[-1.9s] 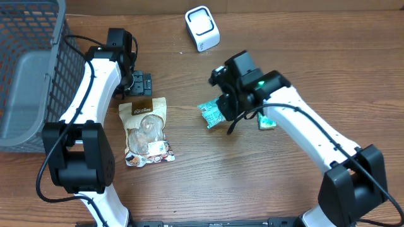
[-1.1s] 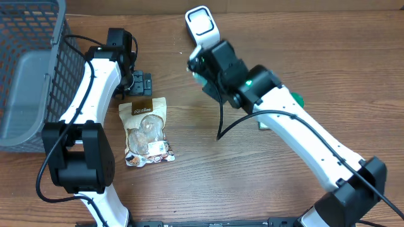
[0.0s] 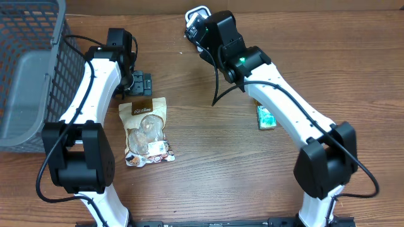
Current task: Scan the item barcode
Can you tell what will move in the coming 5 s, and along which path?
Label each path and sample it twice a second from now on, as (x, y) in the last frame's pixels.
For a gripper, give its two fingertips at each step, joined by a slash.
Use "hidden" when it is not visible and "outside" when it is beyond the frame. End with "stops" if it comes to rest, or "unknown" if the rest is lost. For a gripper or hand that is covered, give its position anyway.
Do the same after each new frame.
teal wipes packet: (205, 33) (205, 29) (207, 22) (205, 17) (204, 18) (204, 20) (206, 22) (209, 25) (209, 32) (206, 48) (210, 81)
robot's right gripper: (216, 39)/(216, 39) (219, 37)/(219, 37) (218, 26)/(218, 26) (216, 18)/(216, 18) (216, 23)/(216, 23) (216, 25)/(216, 25) (216, 26)/(216, 25) (217, 28)/(217, 28) (216, 29)/(216, 29) (215, 29)/(215, 29) (220, 95)/(220, 95)

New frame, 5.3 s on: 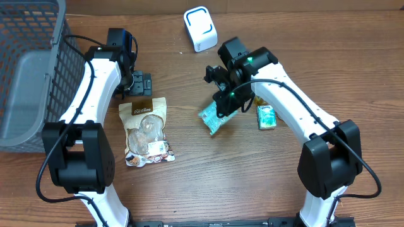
teal wipes packet: (218, 116) (222, 119) (223, 120) (223, 120) (229, 124) (240, 123) (251, 121) (256, 120) stops
robot's left gripper: (117, 93)/(146, 92) (117, 93)/(146, 92) (117, 93)/(146, 92) (116, 93)/(146, 92) (117, 93)/(146, 92) (117, 93)/(146, 92) (117, 93)/(146, 92) (117, 93)/(146, 92) (117, 92)/(147, 91) (131, 119)/(131, 118) (126, 132)/(127, 132)
robot's right gripper: (222, 110)/(222, 109) (227, 110)/(234, 104) (222, 93)/(231, 89) (211, 101)/(211, 101) (218, 122)/(219, 122) (238, 126)/(240, 126) (230, 122)/(235, 122) (190, 113)/(211, 111) (189, 112)/(213, 110) stops

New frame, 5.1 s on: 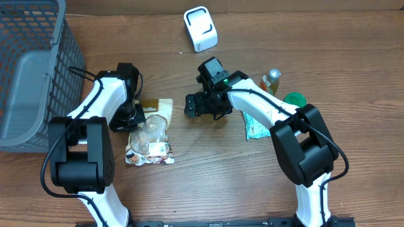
beige snack pouch with clear window: (150, 132) (161, 134) (173, 136) (175, 137) (175, 137) (176, 136) (177, 132) (178, 128) (175, 126) (176, 127) (181, 127)
robot's left gripper: (130, 131)/(130, 131) (157, 123)/(157, 123) (154, 127)/(154, 127) (155, 151)/(155, 151) (154, 149)/(154, 149) (155, 148)/(155, 148) (157, 137)/(157, 137) (158, 130)/(158, 130) stops
robot's right gripper: (191, 110)/(215, 108) (192, 115)/(217, 112) (185, 119)/(207, 114) (181, 122)/(201, 115) (178, 124)/(198, 117) (177, 122)/(198, 117) (178, 121)/(199, 119) (179, 116)/(198, 116) (178, 115)/(193, 117) (185, 109)/(202, 112) (189, 106)/(209, 104)

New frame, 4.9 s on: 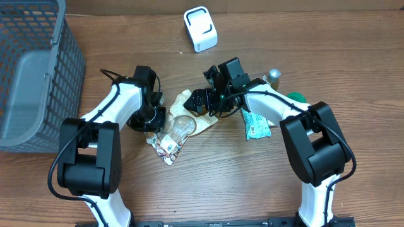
beige snack pouch with clear window: (181, 127) (181, 127) (181, 127) (182, 126) (182, 127) (180, 127) (178, 128) (175, 128) (175, 129) stops
robot's left gripper: (158, 130)/(158, 130) (156, 129)/(157, 129) (154, 140)/(154, 140) (155, 138)/(155, 138) (155, 135)/(155, 135) (155, 134)/(155, 134) stops
robot's right gripper: (190, 105)/(209, 104) (189, 107)/(210, 104) (190, 107)/(210, 104) (190, 101)/(212, 97) (189, 113)/(210, 110) (184, 116)/(203, 117) (175, 121)/(188, 122) (178, 121)/(184, 122) (177, 122)/(186, 123) (175, 126)/(183, 125) (176, 127)/(180, 127)

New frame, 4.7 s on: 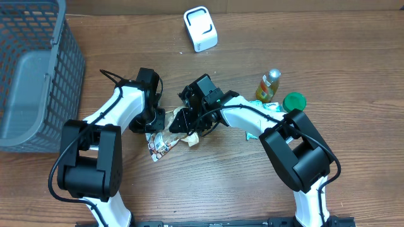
beige snack pouch with clear window: (172, 131) (175, 131) (177, 130) (180, 130) (180, 130) (184, 112) (189, 88) (196, 63) (202, 44) (198, 48) (190, 59)
robot's left gripper: (154, 131)/(154, 131) (153, 132)/(153, 132) (135, 96)/(137, 96) (108, 95)/(119, 93) (98, 98)/(129, 91) stops
robot's right gripper: (175, 126)/(182, 126) (175, 128)/(178, 128) (175, 130)/(178, 130) (187, 126)/(189, 126) (187, 126)/(189, 125) (191, 105)/(193, 104) (202, 88)/(203, 86) (213, 57)/(213, 56) (217, 45)/(217, 45) (216, 53)/(216, 53) (207, 64)/(207, 64)

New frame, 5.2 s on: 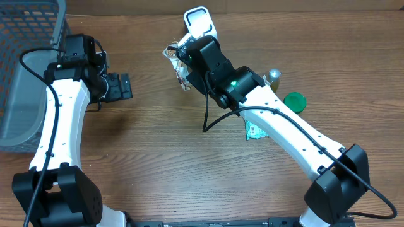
beige snack pouch with clear window: (187, 63) (200, 24) (199, 26) (197, 27) (210, 15) (207, 11) (206, 13) (211, 12) (211, 12) (199, 15) (192, 13)
robot's right gripper: (204, 64)/(204, 64) (216, 38)/(216, 38) (212, 33)/(212, 33) (206, 30)/(206, 30) (218, 9)/(218, 9) (214, 5)/(214, 5) (212, 12)/(212, 12) (213, 10)/(213, 10) (218, 13)/(218, 13) (208, 19)/(208, 19) (206, 15)/(206, 15)

